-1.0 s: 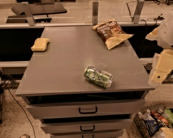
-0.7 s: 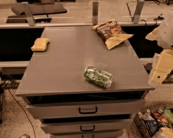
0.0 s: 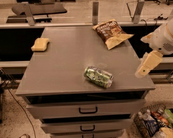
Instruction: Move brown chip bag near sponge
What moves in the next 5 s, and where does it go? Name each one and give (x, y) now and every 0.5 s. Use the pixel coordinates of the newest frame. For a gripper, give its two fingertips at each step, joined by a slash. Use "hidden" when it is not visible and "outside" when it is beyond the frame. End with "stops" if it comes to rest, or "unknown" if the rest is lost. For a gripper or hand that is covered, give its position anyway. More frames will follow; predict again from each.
brown chip bag: (112, 34) (112, 34) (112, 34) (112, 34) (112, 34) (112, 34) (112, 33) (112, 32) (116, 31) (114, 31) (106, 31)
robot gripper: (138, 76)/(141, 40) (132, 65)/(140, 37) (125, 57)/(138, 35) (117, 53)/(132, 31) (112, 49)/(128, 29) (110, 46)/(124, 28) (111, 42)/(119, 31) (114, 36)/(116, 31) (115, 29)/(116, 26) (113, 29)/(113, 26) (104, 28)/(105, 25)

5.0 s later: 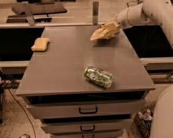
brown chip bag: (106, 31) (93, 32) (81, 32) (75, 35) (68, 37) (63, 40) (62, 42) (62, 44) stops
robot gripper: (104, 28)/(105, 25) (91, 28)/(92, 25) (80, 27)/(81, 23) (73, 29)/(74, 25) (65, 32)/(66, 28) (61, 36)/(62, 31) (60, 39)/(61, 34) (59, 43)/(62, 36) (58, 50)/(66, 34) (67, 46)/(76, 25) (83, 37)/(93, 13)

